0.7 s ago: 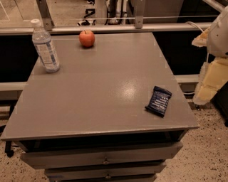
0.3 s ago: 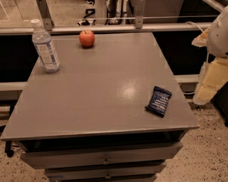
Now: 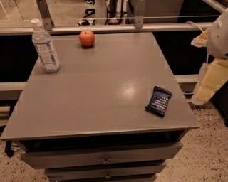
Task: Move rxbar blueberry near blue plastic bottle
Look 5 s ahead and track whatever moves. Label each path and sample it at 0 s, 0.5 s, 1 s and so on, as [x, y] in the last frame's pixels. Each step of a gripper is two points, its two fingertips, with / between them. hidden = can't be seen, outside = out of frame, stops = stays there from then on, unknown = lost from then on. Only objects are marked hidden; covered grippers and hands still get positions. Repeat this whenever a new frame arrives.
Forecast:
dark blue RXBAR snack bar: [159, 101] [159, 101] [159, 101] [158, 101] [158, 101] [155, 110] [156, 110] [154, 107] [134, 98] [108, 86] [92, 75]
robot gripper: [196, 103]/[192, 43] [179, 108]/[180, 58] [169, 109]/[171, 69] [163, 108]/[164, 78] [156, 108]/[157, 88] [157, 100]/[156, 95] [159, 96]/[157, 93] [155, 92]/[153, 89] [132, 82]/[130, 80] [104, 72]/[102, 69] [87, 61]/[85, 59]

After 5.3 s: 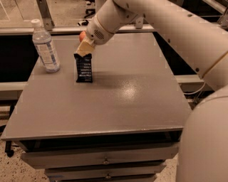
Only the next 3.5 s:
dark blue RXBAR snack bar: [84, 68] [77, 65] [71, 64] [67, 63] [67, 62] [68, 65] stops
robot gripper: [80, 55]/[78, 53] [72, 52]/[70, 50] [67, 51]/[65, 49] [63, 51]/[61, 49] [64, 49]/[63, 47] [66, 54]/[73, 36] [78, 58]/[88, 31] [90, 60]/[99, 29]

